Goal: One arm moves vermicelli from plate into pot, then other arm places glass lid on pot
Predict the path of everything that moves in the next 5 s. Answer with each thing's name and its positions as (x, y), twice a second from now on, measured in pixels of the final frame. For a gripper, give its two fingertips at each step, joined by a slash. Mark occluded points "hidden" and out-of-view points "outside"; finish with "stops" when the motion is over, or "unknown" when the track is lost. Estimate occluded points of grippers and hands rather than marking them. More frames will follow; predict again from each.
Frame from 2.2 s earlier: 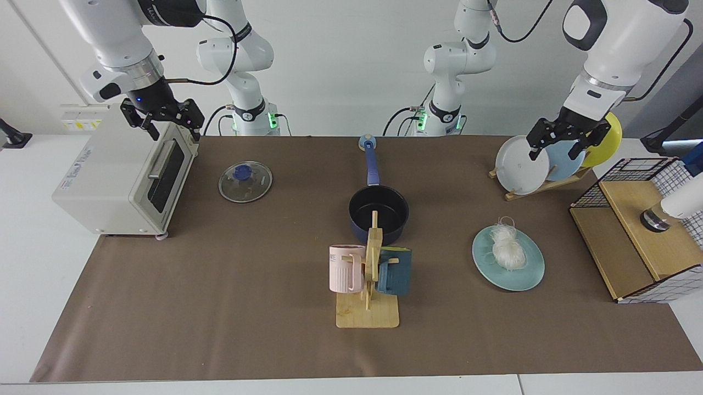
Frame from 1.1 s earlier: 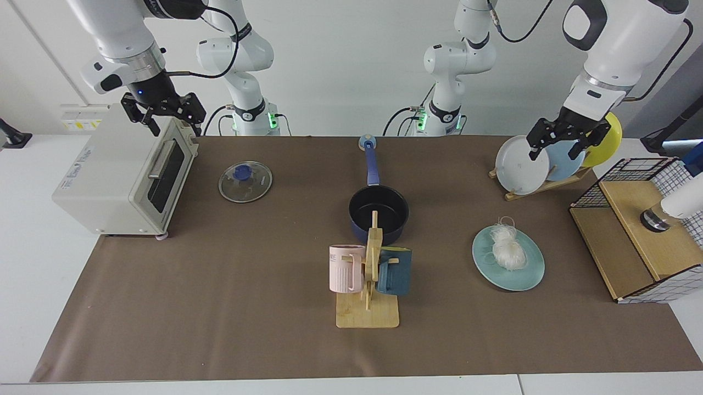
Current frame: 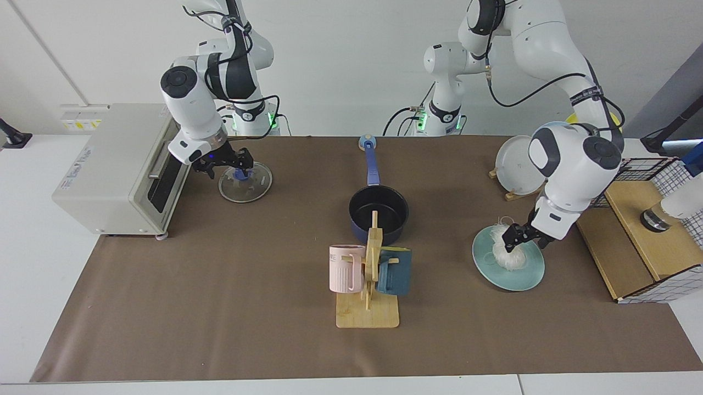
white vermicelli bundle: (507, 247) (507, 247) (509, 248) (500, 237) (432, 204) (386, 206) (383, 216) (379, 219) stops
glass lid with blue knob: (245, 181) (245, 181) (245, 181) (245, 181) (245, 181) (244, 180) (237, 175) (238, 177) (278, 176) (334, 181) (371, 194)
robot's left gripper: (511, 249)/(542, 245) (489, 250)/(517, 248) (494, 256)/(511, 254) (499, 244)/(512, 243) (421, 203)/(435, 202) (374, 206)/(387, 205) (371, 219)/(384, 218) (370, 220)/(396, 218) (430, 199)/(464, 195) (512, 161)/(549, 160) (516, 159)/(552, 160)
robot's right gripper: (215, 177)/(246, 175) (223, 180)/(251, 178) (227, 180)/(254, 178) (229, 177)/(256, 175) (232, 177)/(255, 176) (239, 177)/(252, 177) (230, 172)/(244, 171) (231, 174)/(246, 173) (261, 172)/(276, 172) (327, 176)/(342, 177) (369, 190)/(384, 193)

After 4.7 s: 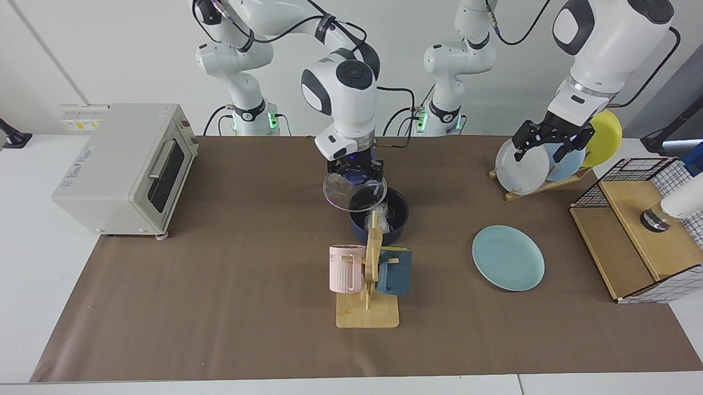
glass lid with blue knob: (355, 188) (384, 198) (379, 207) stops
robot's right gripper: (349, 183)/(364, 186) (378, 193)/(392, 196) (373, 203)/(386, 207) (372, 205)/(385, 210) (374, 204)/(388, 208) (374, 204)/(387, 208) (375, 204)/(388, 208) (378, 205)/(391, 210) (376, 206)/(390, 210) stops

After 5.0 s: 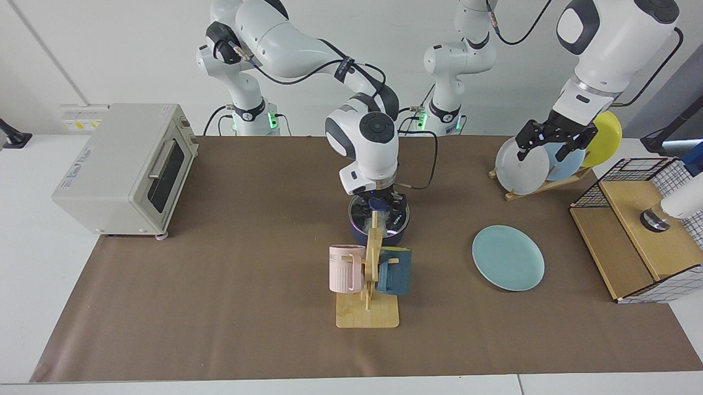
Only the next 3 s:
robot's right gripper: (370, 205)/(388, 212) (365, 193)/(394, 203) (342, 170)/(376, 176) (263, 169)/(299, 173) (175, 169)/(214, 170) (150, 141)/(189, 143) (144, 132)/(183, 135)

